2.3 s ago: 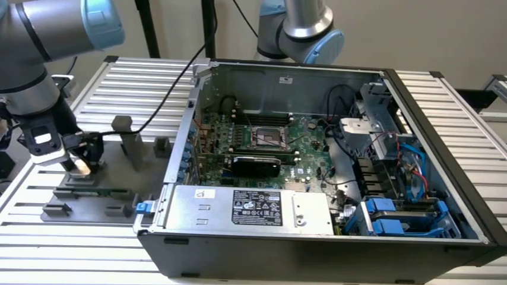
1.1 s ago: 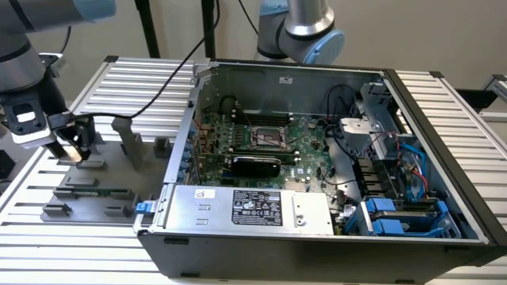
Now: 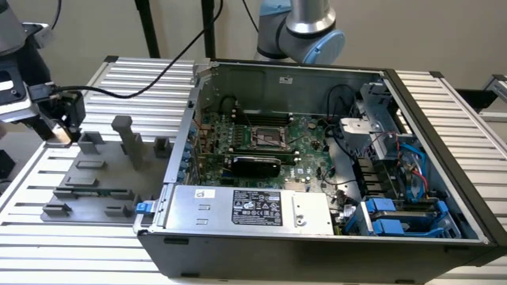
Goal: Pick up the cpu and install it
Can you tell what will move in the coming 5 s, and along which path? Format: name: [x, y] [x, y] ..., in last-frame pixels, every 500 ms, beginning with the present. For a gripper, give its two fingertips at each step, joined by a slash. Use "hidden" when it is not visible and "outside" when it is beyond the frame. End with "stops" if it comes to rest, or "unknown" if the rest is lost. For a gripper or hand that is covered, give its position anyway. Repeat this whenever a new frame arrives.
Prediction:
square silver CPU: [59, 138] [57, 129] [57, 119] [63, 108] [68, 98] [78, 91] [87, 83] [97, 75] [110, 73] [122, 71] [135, 69]
gripper: [78, 143]/[53, 142] [75, 134]/[49, 133] [74, 125]/[47, 124] [79, 114]/[51, 113] [87, 103]/[58, 102] [96, 92]/[66, 90] [105, 84]/[75, 83] [115, 80]/[85, 78] [124, 76]/[96, 75] [136, 74]/[108, 73] [151, 73]/[123, 72]

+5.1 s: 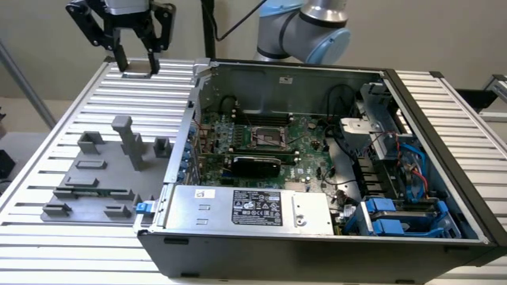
square silver CPU: [138, 69] [153, 68] [167, 68] [182, 67] [197, 67] [212, 66] [226, 66] [239, 68] [251, 69] [262, 71] [270, 74]
gripper: [154, 73]/[126, 72] [168, 72]/[141, 71] [183, 72]/[155, 71] [197, 71]/[170, 70] [211, 70]/[184, 69] [224, 70]/[198, 69] [237, 70]/[211, 69] [250, 72]/[225, 71] [262, 73]/[238, 72] [273, 74]/[250, 73] [280, 77]/[258, 76]

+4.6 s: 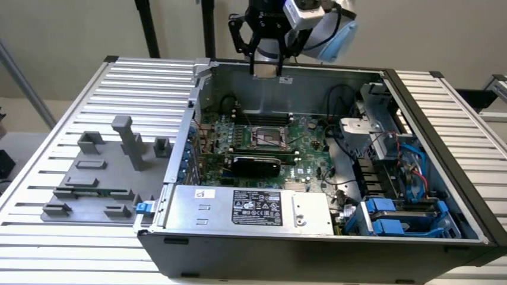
square silver CPU: [265, 71] [271, 74] [275, 78] [277, 81] stops
gripper: [275, 75]/[252, 73] [282, 78]/[259, 77] [286, 81]/[263, 80] [289, 85]/[267, 84] stops

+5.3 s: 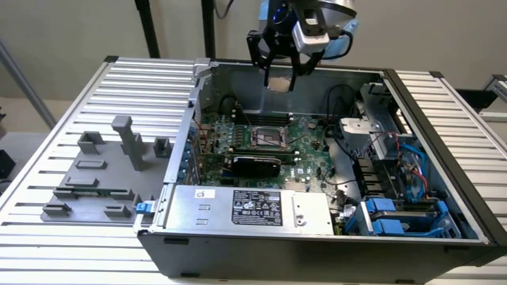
square silver CPU: [279, 84] [279, 85] [279, 86] [278, 88] [278, 89] [278, 91] [277, 93] [277, 96] [276, 99] [275, 102] [275, 105]
gripper: [290, 89]/[268, 86] [289, 91]/[268, 86] [289, 93]/[268, 87] [289, 94]/[269, 87] [288, 96]/[269, 88] [288, 98]/[270, 89] [287, 100]/[270, 91] [286, 102]/[271, 92] [285, 105]/[271, 95] [284, 109]/[271, 98] [283, 113]/[271, 101]

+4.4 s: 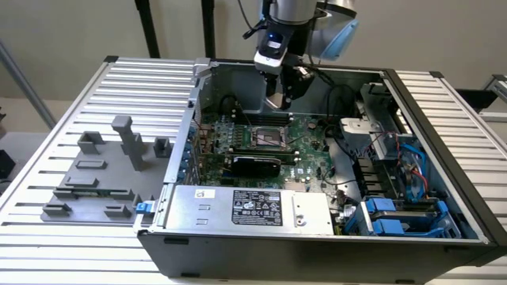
square silver CPU: [276, 101] [275, 105] [274, 108] [274, 111] [273, 113] [272, 116] [271, 119] [270, 122] [270, 124] stops
gripper: [285, 108]/[271, 98] [284, 112]/[271, 101] [283, 115]/[271, 104] [282, 118]/[271, 106] [281, 120]/[271, 108] [279, 123]/[271, 111] [278, 127]/[270, 114] [275, 130]/[268, 117] [274, 132]/[267, 119] [272, 134]/[268, 120] [271, 136]/[268, 122]

